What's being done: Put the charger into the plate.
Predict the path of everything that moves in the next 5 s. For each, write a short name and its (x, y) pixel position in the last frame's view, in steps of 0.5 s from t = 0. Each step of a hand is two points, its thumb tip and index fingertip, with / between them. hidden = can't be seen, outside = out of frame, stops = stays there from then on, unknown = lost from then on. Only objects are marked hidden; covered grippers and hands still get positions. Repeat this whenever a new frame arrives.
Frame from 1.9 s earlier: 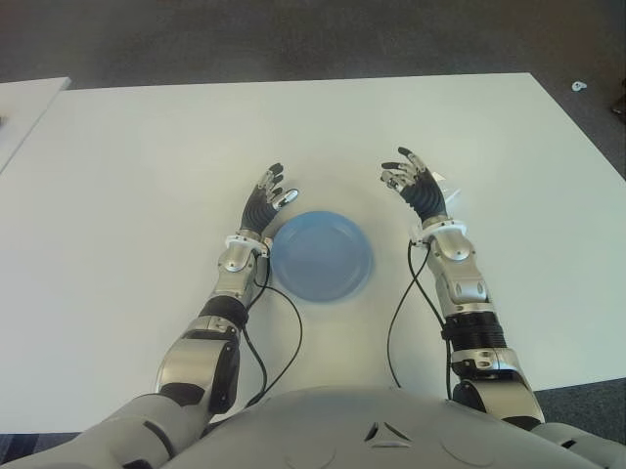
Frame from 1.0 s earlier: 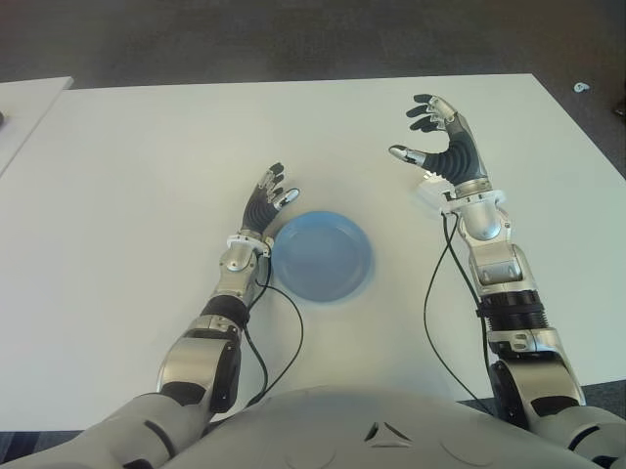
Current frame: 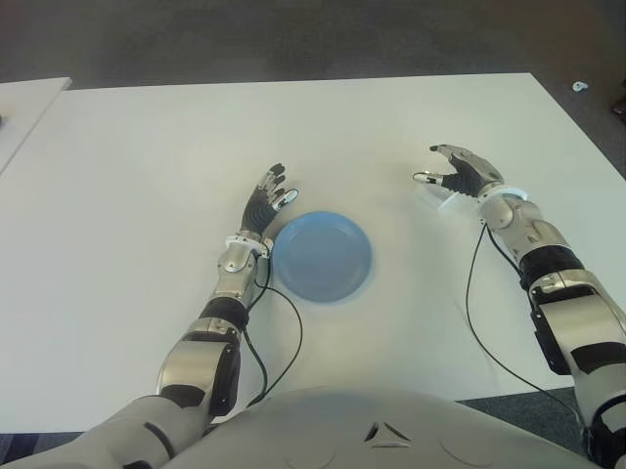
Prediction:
right robot hand: (413, 177)/(430, 149) (416, 177)/(438, 156) (412, 182)/(436, 163) (409, 188)/(433, 170) (408, 190)/(432, 171) (407, 194)/(433, 172) (407, 200)/(433, 174) stops

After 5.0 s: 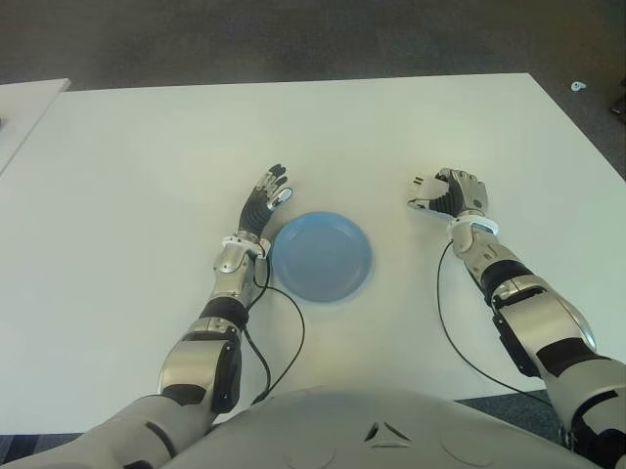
white charger: (432, 192) (432, 192) (432, 191) (414, 162) (382, 163) (359, 187) (341, 214) (334, 225) (332, 230) (331, 226) (325, 242)
right robot hand: (408, 203)/(435, 177) (408, 203)/(434, 176) (409, 202)/(433, 176) (388, 180)/(412, 147) (355, 189)/(375, 144) (335, 215)/(347, 165) (323, 242)/(329, 192) (318, 253)/(323, 203) (316, 256)/(321, 208) (316, 250)/(318, 204) (321, 241)/(314, 192)

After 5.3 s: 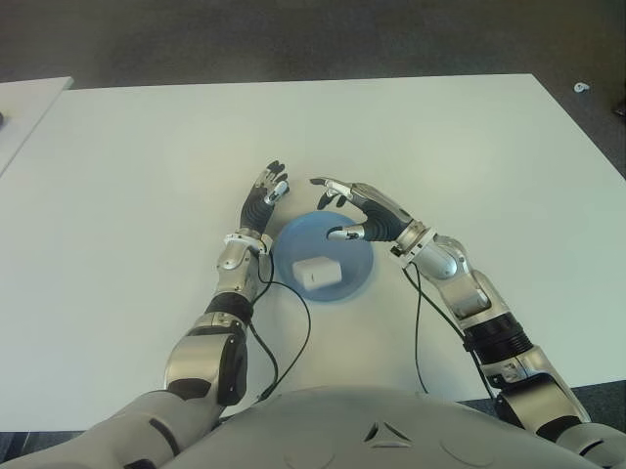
white charger: (317, 273) (307, 289) (311, 281) (313, 275) stops
left robot hand: (287, 183)/(278, 161) (287, 183)/(279, 162) (287, 184)/(280, 162) (289, 184)/(281, 162) (288, 185)/(280, 162) (287, 185)/(279, 163) (283, 186)/(274, 163) (275, 185)/(266, 163) (265, 184)/(255, 162) (257, 182)/(245, 161) (254, 182)/(242, 161)
right robot hand: (328, 234)/(310, 181) (329, 238)/(310, 183) (333, 229)/(320, 174) (343, 206)/(345, 153) (359, 189)/(373, 146) (372, 187)/(392, 153) (368, 199)/(390, 162) stops

